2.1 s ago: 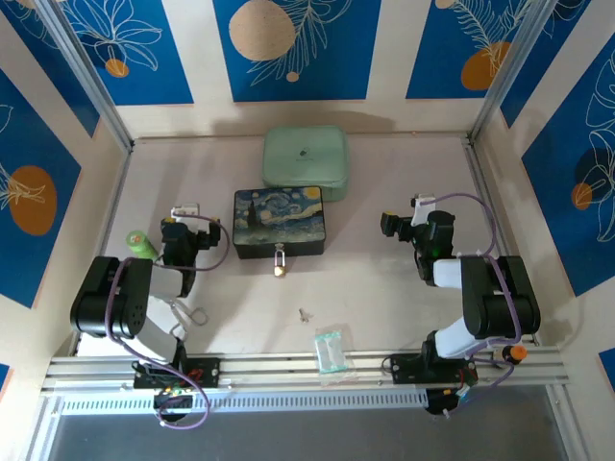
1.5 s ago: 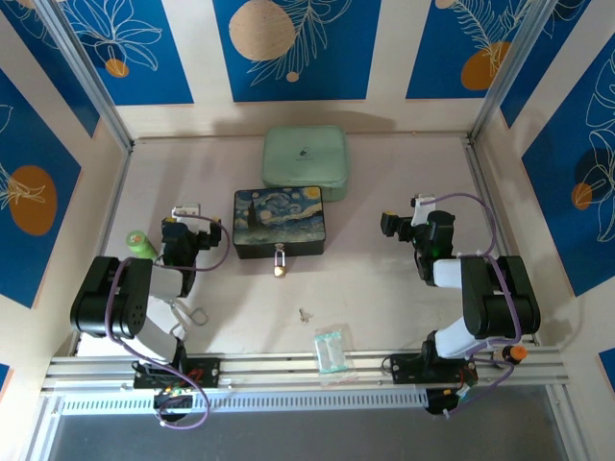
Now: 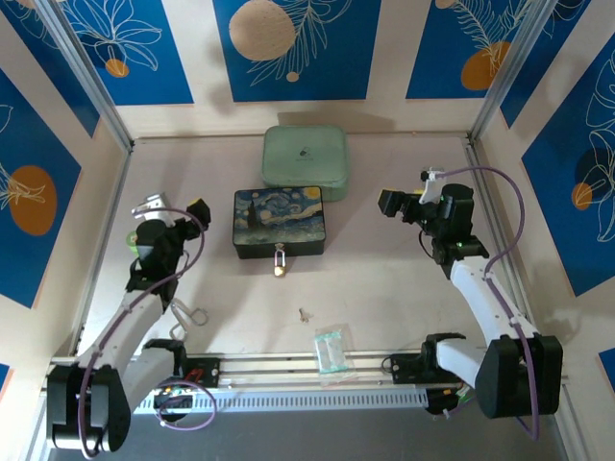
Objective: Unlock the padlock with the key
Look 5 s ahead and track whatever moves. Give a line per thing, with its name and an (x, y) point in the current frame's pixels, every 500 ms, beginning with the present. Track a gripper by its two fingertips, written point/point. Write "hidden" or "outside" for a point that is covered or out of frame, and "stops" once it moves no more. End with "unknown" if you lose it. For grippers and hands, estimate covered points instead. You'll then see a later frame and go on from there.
small metal key: (304, 315) (304, 315) (304, 315) hidden hidden (301, 312) (306, 298) (301, 286) (304, 284) (307, 281) (304, 273)
robot's left gripper: (167, 213)/(198, 201) (210, 247)/(236, 238) (242, 273)/(269, 268) (244, 274)/(271, 267) (244, 274)/(271, 266) (249, 273)/(273, 266) (274, 280)/(289, 271) (291, 277)/(297, 271) (300, 274)/(302, 272) (306, 272)/(306, 272) (301, 261)/(301, 261)
robot's right gripper: (384, 192)/(414, 193) (325, 262)/(351, 253) (310, 314)/(324, 306) (300, 317)/(311, 311) (303, 322)/(311, 317) (305, 313)/(306, 313) (311, 300)/(311, 300) (304, 288)/(304, 287) (307, 288)/(308, 288) (304, 285)/(313, 284) (308, 270)/(316, 267)

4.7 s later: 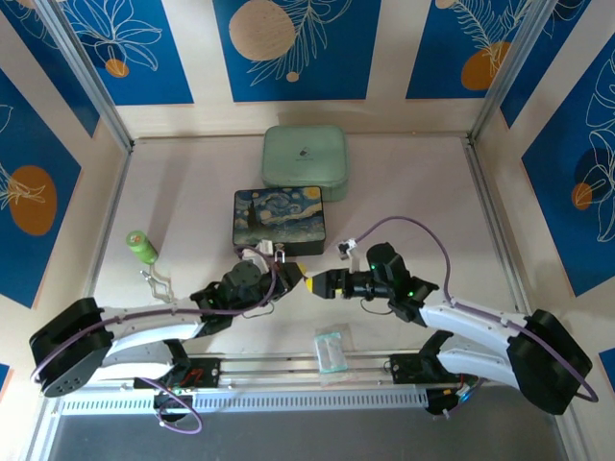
small metal key: (307, 279) (303, 269) (299, 261) (299, 261) (300, 259) (303, 256) (307, 254) (310, 253) stops
robot's left gripper: (304, 269)/(304, 269) (296, 256)/(297, 256) (297, 250)/(297, 250) (297, 249)/(297, 249) (277, 256)/(295, 247) (253, 259)/(278, 250) (250, 260)/(277, 253) (250, 263)/(278, 257) (250, 262)/(278, 255) (260, 262)/(282, 258) (272, 264)/(285, 263)
robot's right gripper: (308, 282)/(322, 279) (305, 265)/(310, 264) (300, 261)/(301, 261) (301, 261)/(301, 261) (302, 261)/(302, 261) (306, 260)/(306, 260) (311, 258)/(311, 258) stops

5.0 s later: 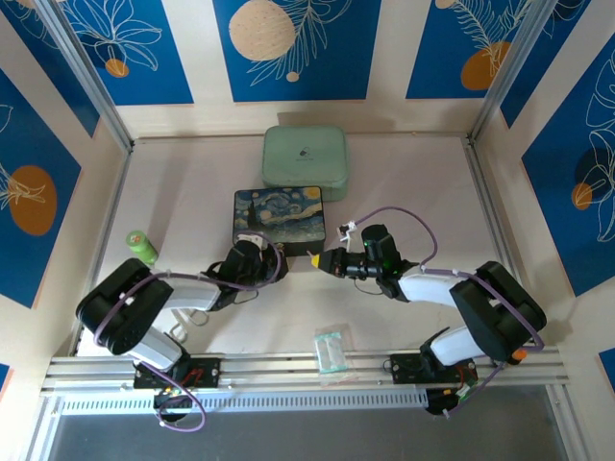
small metal key: (312, 256) (311, 258) (311, 265) (304, 274) (306, 276) (304, 277) (307, 273) stops
robot's left gripper: (272, 264)/(285, 263) (283, 265)/(286, 264) (283, 265)/(285, 265) (289, 265)/(290, 264) (292, 263)/(293, 262) (294, 262)/(295, 261) stops
robot's right gripper: (315, 260)/(315, 260) (315, 262)/(315, 263) (313, 268)/(313, 268) (307, 276)/(308, 276) (308, 280)/(308, 280) (307, 280)/(307, 280) (309, 276)/(309, 276) (312, 280)/(313, 280) (312, 280)/(313, 280) (312, 278)/(312, 278) (315, 272)/(315, 273)

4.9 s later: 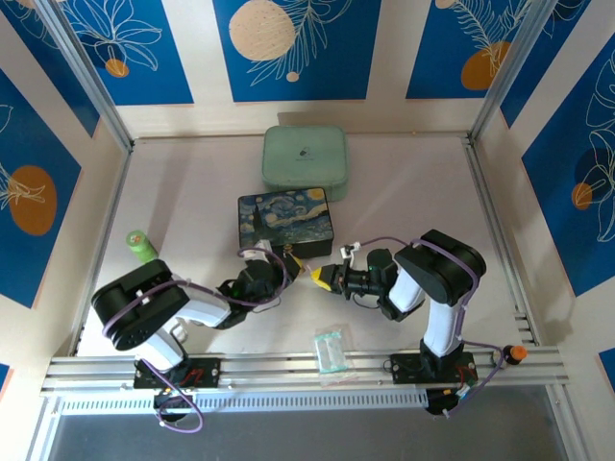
small metal key: (310, 271) (311, 272) (312, 273) (312, 274) (312, 274) (313, 273) (315, 271) (318, 271) (321, 275) stops
brass padlock: (295, 260) (297, 259) (298, 259) (299, 258) (300, 258) (302, 259) (305, 260) stops
Starry Night tin box: (285, 225) (287, 224) (289, 222) (290, 222) (290, 222) (292, 222) (296, 223) (299, 224) stops
robot's left gripper: (297, 263)/(298, 262) (299, 262)/(300, 261) (300, 261)/(301, 260) (301, 260)/(302, 259) (301, 261)/(303, 259) (303, 261)/(304, 260) (306, 261)/(307, 260) stops
robot's right gripper: (314, 274)/(314, 274) (319, 272)/(319, 273) (316, 279)/(316, 279) (314, 278)/(314, 278) (314, 278)/(314, 278) (315, 278)/(315, 278) (319, 274)/(319, 274) (320, 275)/(320, 276) (323, 280)/(323, 281) (322, 286)/(322, 286) (319, 282)/(320, 282)

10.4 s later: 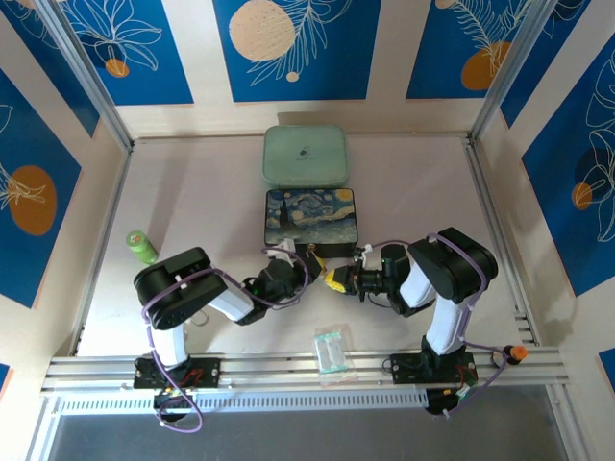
robot's right gripper: (327, 276)/(327, 277) (326, 276)/(326, 277) (324, 276)/(324, 276) (324, 275)/(324, 276) (324, 275)/(324, 276) (325, 277)/(326, 279) (326, 274)/(329, 280) (333, 276)/(339, 281) (346, 275)/(356, 275) (326, 286)/(336, 278) (322, 288)/(329, 281)

